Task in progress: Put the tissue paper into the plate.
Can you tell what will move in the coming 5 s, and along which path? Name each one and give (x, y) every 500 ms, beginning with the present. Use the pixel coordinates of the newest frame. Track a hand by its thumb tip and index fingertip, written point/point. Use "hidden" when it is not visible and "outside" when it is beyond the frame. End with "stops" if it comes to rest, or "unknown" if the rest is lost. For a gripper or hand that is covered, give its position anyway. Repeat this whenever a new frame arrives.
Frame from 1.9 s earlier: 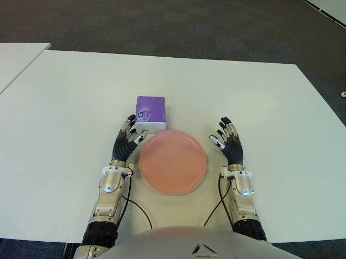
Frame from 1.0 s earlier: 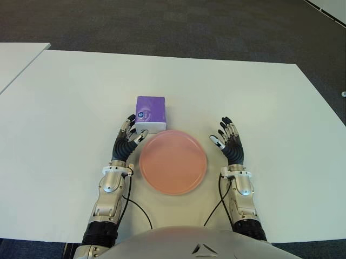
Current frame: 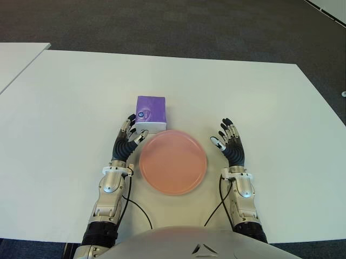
left robot hand: (147, 131)/(135, 115) (147, 131)/(135, 115) (147, 131)/(135, 115) (148, 131)/(135, 115) (148, 131)/(135, 115) (147, 131)/(134, 115) (146, 131)/(133, 114) (111, 82)/(85, 52) (132, 84)/(120, 43) (144, 96)/(144, 60) (147, 116)/(155, 86)

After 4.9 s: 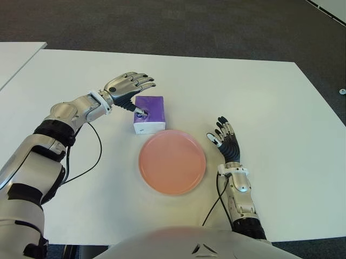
left robot hand: (147, 115)/(155, 85) (145, 119)/(155, 92) (144, 121)/(153, 95) (142, 122)/(151, 96) (143, 122)/(152, 96) (144, 124)/(154, 97) (145, 131)/(157, 103) (145, 138)/(159, 109) (146, 139)/(159, 112) (147, 132)/(158, 105) (148, 128)/(158, 100)

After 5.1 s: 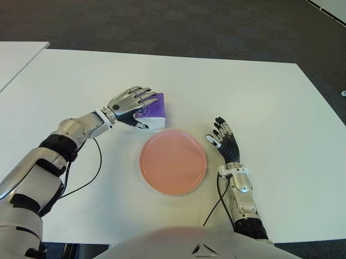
left robot hand: (148, 127)/(158, 100) (148, 127)/(158, 99) (148, 127)/(157, 99) (149, 127)/(158, 99) (152, 129)/(160, 103) (154, 128)/(162, 103) (155, 127)/(163, 101) (156, 124)/(164, 98) stops

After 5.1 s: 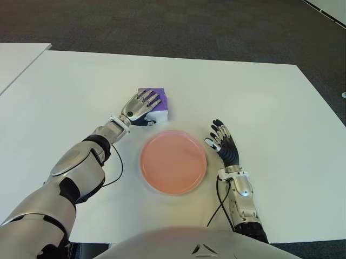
purple tissue pack: (152, 105) (152, 105) (152, 104) (152, 104) (152, 105) (151, 105) (151, 105) (150, 105) (149, 104) (152, 89) (159, 67)
left robot hand: (155, 122)/(161, 101) (156, 121)/(161, 100) (156, 121)/(160, 100) (157, 120)/(160, 99) (156, 120)/(158, 98) (156, 119)/(158, 97) (156, 118)/(157, 97) (156, 118)/(157, 96) (156, 115)/(154, 94) (159, 98)/(154, 76) (167, 81)/(160, 51)

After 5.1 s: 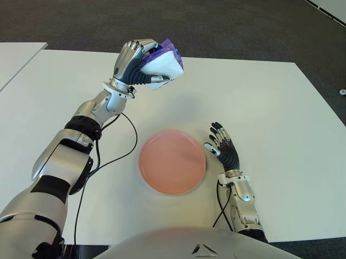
purple tissue pack: (161, 64) (173, 81) (180, 114) (180, 134) (177, 140) (177, 144) (176, 150) (175, 154) stops
left robot hand: (169, 78)/(162, 47) (177, 100)/(176, 66) (178, 133)/(187, 101) (175, 151)/(188, 124) (172, 155)/(186, 131) (171, 157)/(185, 134) (171, 161)/(186, 139) (171, 169)/(187, 147) (159, 179)/(190, 153) (159, 174)/(189, 145) (145, 118)/(168, 79)

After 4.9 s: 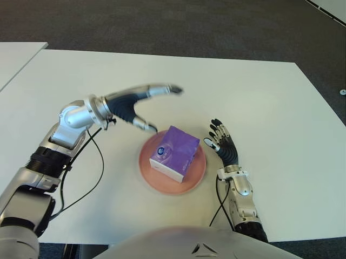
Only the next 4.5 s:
left robot hand: (157, 131)/(182, 91) (71, 37)/(76, 2) (94, 63)/(82, 37) (124, 93)/(111, 68) (148, 117)/(135, 93) (151, 122)/(138, 98) (154, 126)/(142, 103) (148, 124)/(133, 104) (141, 121)/(122, 105) (136, 121)/(117, 107)

